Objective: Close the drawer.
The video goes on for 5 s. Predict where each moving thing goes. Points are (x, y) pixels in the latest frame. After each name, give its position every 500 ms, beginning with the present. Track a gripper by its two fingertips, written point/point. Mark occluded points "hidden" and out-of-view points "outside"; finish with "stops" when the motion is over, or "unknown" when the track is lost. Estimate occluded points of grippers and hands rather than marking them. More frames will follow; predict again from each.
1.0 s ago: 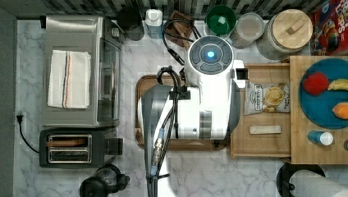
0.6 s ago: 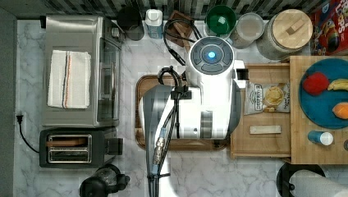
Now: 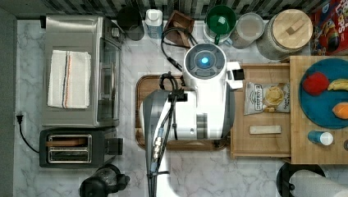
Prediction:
wooden drawer with black handle: (261, 110) (261, 110) (261, 110) (261, 110) (261, 110) (262, 110) (264, 110) (266, 110) (271, 110) (292, 110) (309, 110)
bag of potato chips: (267, 98) (267, 98) (267, 98) (267, 98) (267, 98) (268, 98) (270, 98) (272, 98) (277, 98) hidden hidden
pale wooden block: (265, 130) (265, 130) (265, 130) (265, 130) (265, 130) (266, 130) (268, 130) (270, 130) (275, 130) hidden hidden
gripper: (212, 98)/(197, 87) (191, 96)/(175, 93) (181, 99)/(176, 99) (190, 102)/(185, 102) (200, 106)/(195, 106) (206, 100)/(202, 101) (215, 101)/(211, 102) (219, 106)/(215, 107) (223, 108)/(220, 109) (237, 106)/(233, 107) (269, 105)/(264, 106)

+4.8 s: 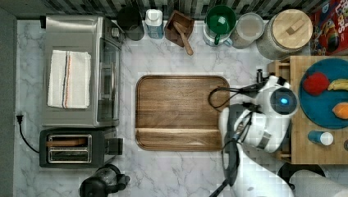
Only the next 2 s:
wooden drawer with black handle: (304, 110) (317, 110) stops
gripper: (255, 105)/(251, 106) (275, 105)/(270, 106) stops

